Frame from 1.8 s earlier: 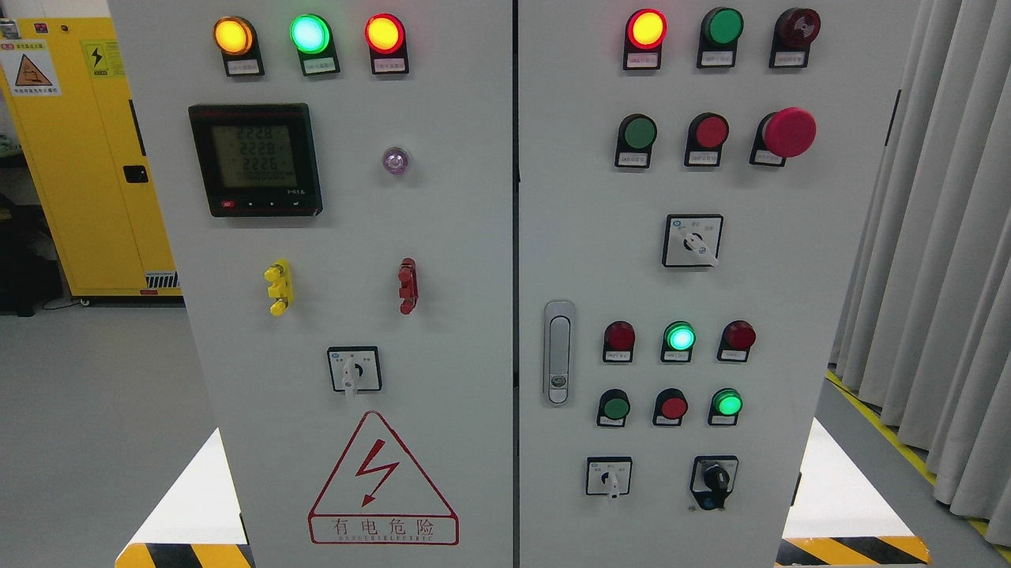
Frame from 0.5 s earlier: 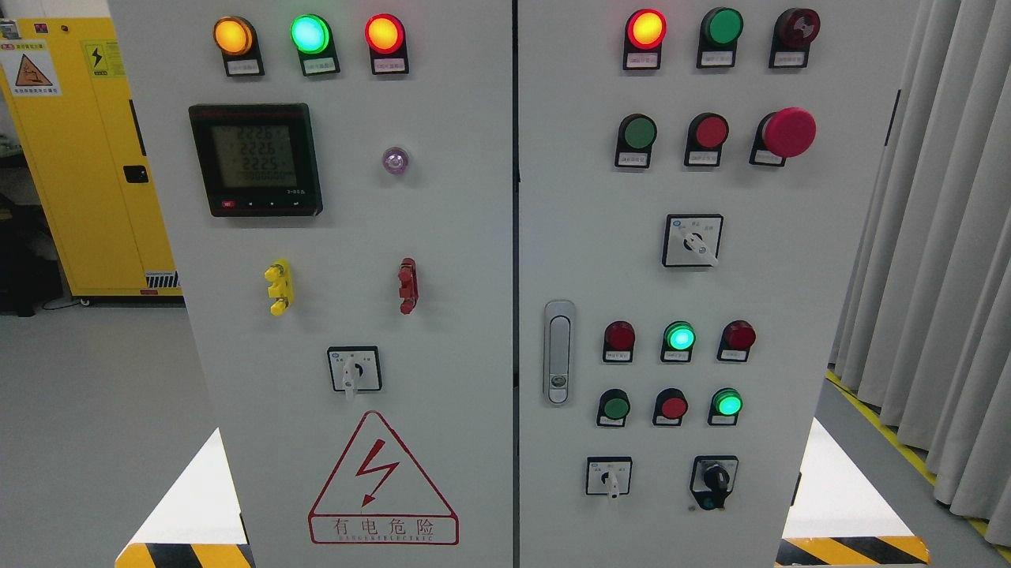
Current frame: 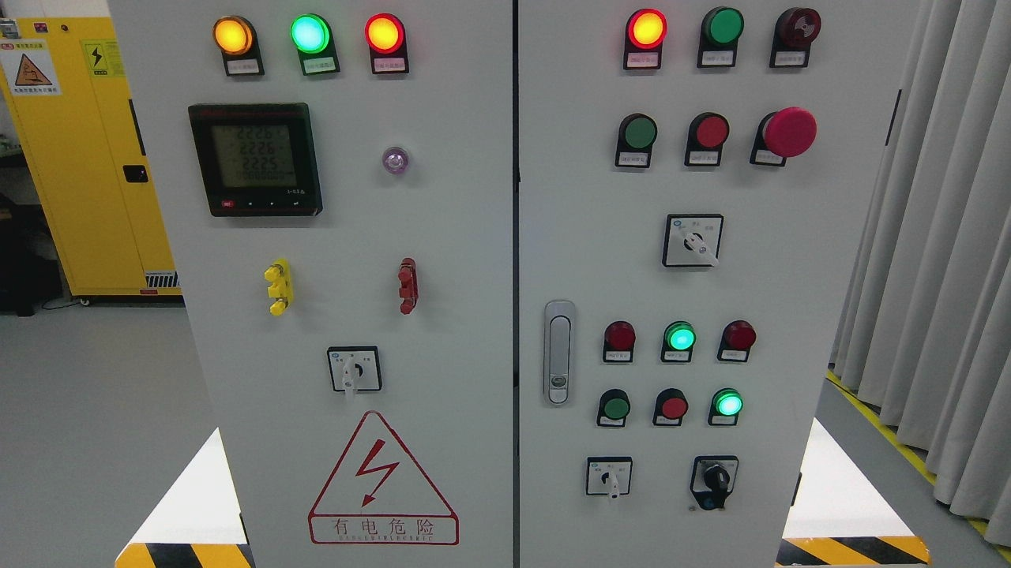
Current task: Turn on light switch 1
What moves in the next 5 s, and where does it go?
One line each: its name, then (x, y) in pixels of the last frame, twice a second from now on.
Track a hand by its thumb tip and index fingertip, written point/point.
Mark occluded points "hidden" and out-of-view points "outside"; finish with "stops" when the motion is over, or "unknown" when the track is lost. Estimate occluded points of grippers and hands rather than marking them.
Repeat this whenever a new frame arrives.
grey robot hand: outside outside outside outside outside outside outside (334, 449)/(315, 458) (338, 433)/(324, 446) (342, 422)/(329, 435) (348, 408)/(332, 421)

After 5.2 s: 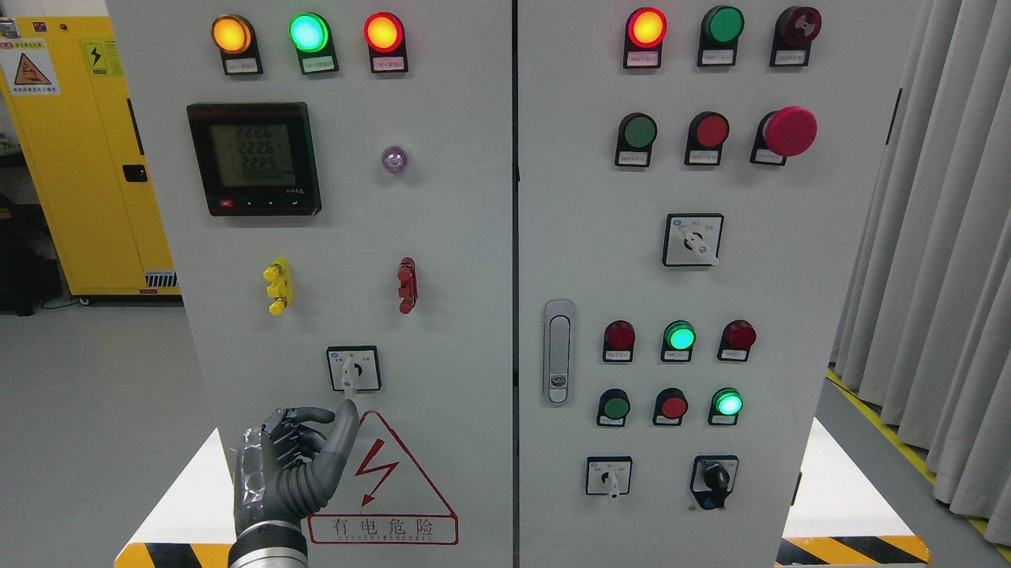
grey robot hand: (349, 404)/(332, 417) (352, 394)/(336, 407) (355, 387)/(340, 399) (359, 380)/(341, 394) (361, 375)/(341, 390) (362, 372)/(342, 388) stops

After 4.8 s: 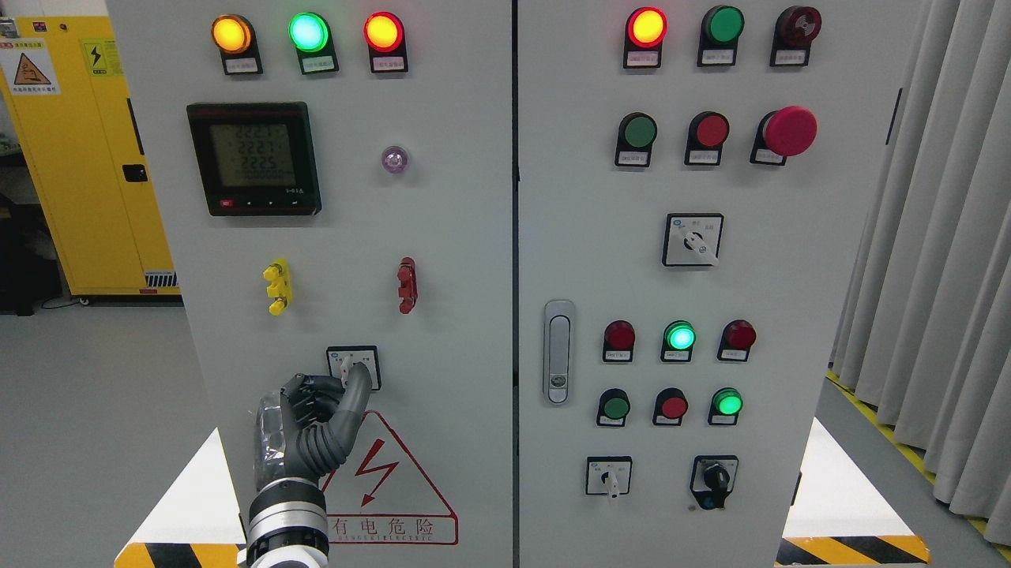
robot's left hand: (346, 397) (345, 398) (345, 398) (344, 397) (346, 398) (348, 396) (347, 395) (348, 393) (342, 393) (338, 397) (326, 419)

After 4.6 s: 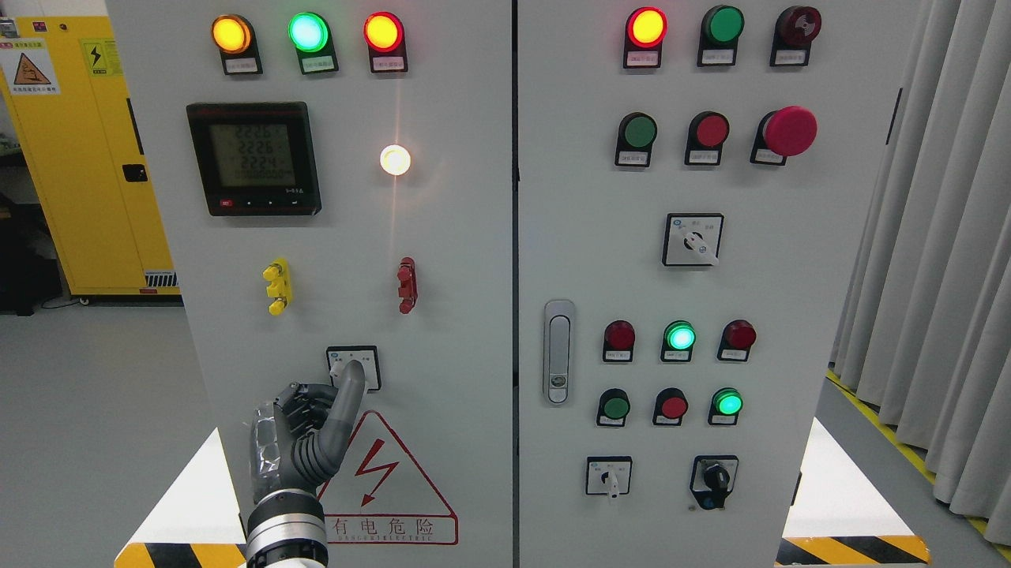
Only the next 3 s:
robot's left hand: (336, 400) (322, 430) (297, 547) outside outside outside outside

